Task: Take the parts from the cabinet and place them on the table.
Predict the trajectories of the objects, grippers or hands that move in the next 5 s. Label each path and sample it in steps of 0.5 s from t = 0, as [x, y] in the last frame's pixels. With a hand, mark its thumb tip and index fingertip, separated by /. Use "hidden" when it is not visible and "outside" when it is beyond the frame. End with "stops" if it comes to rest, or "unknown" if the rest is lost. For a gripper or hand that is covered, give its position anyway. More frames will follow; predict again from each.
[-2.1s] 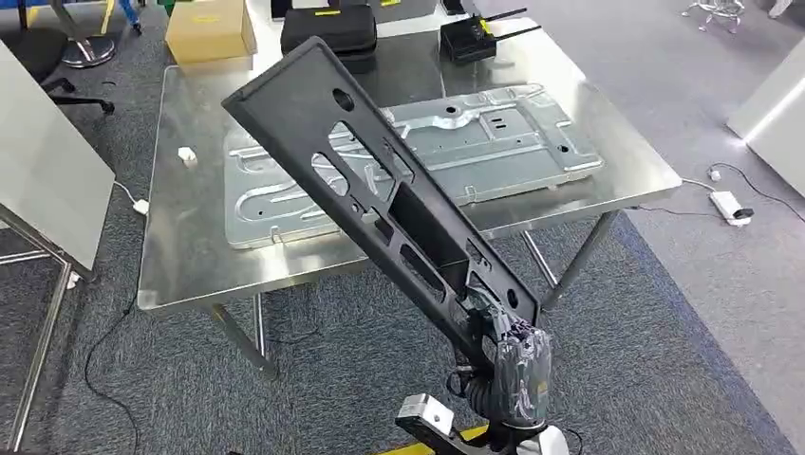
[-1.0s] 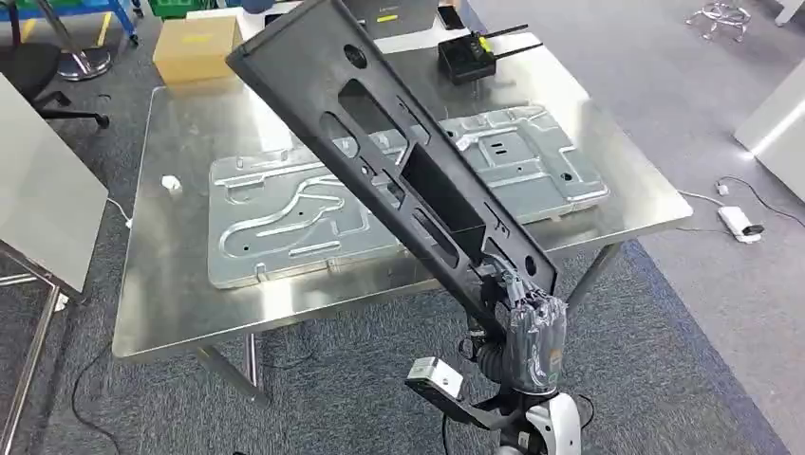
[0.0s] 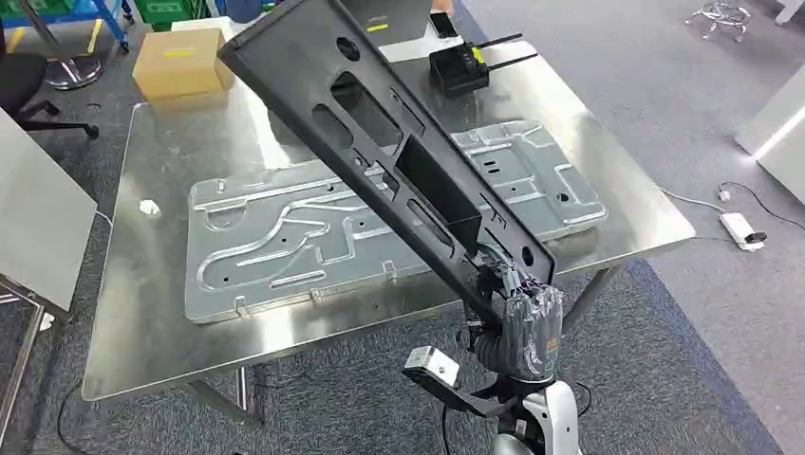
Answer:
black plastic panel: [398, 161] [396, 153] [390, 141] [368, 122] [339, 111] [338, 136] [352, 162] [365, 184] [367, 202] [372, 214] [379, 216]
five-fingered robot hand: [473, 298]/[477, 256] [474, 291]/[478, 249] [472, 277]/[473, 238] [453, 251]/[455, 209] [429, 222]/[425, 181] [405, 212]/[397, 174] [400, 221]/[394, 185] [400, 233]/[397, 199] [401, 246]/[397, 212] [402, 261]/[394, 212] [403, 289]/[396, 215]

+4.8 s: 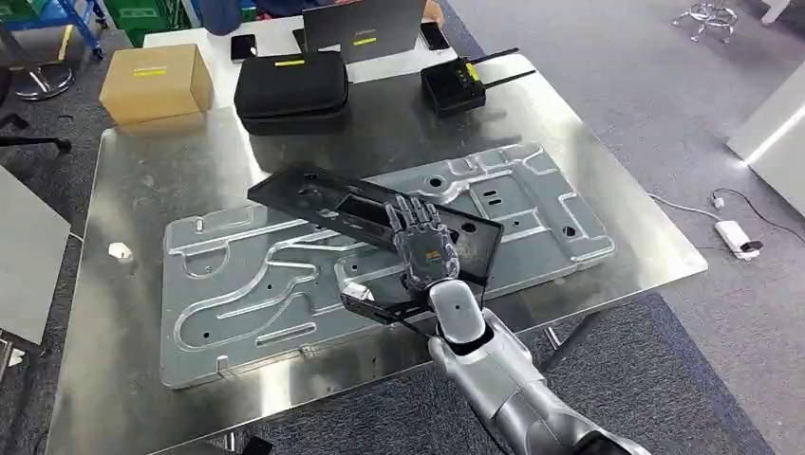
black plastic panel: [380, 216] [378, 216] [378, 217] [383, 219] [377, 219] [380, 210] [375, 195] [380, 172] [375, 158] [369, 153] [363, 148]
five-fingered robot hand: [400, 274]/[389, 206] [407, 310]/[407, 229] [421, 346]/[436, 249] [465, 370]/[506, 251] [506, 359]/[555, 247] [528, 354]/[581, 250] [548, 356]/[601, 253] [611, 334]/[631, 269] [643, 344]/[664, 300] outside outside

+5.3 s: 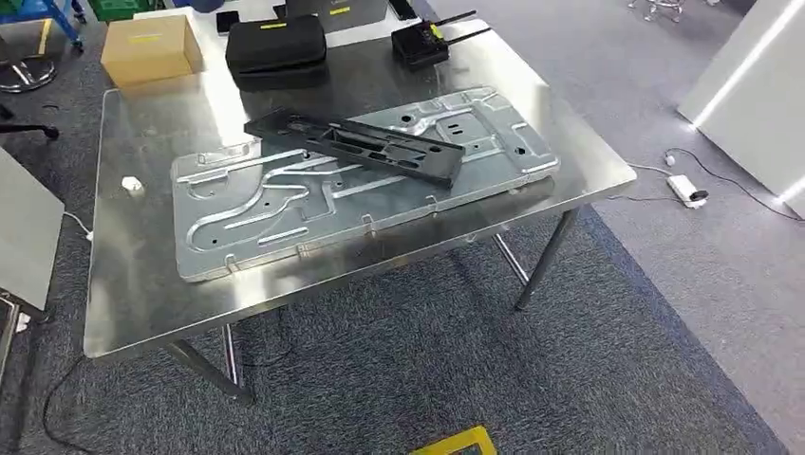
black plastic panel: [360, 145] [304, 151] [255, 157] [188, 176] [123, 202] [62, 237] [20, 270] [5, 299] hidden hidden hidden

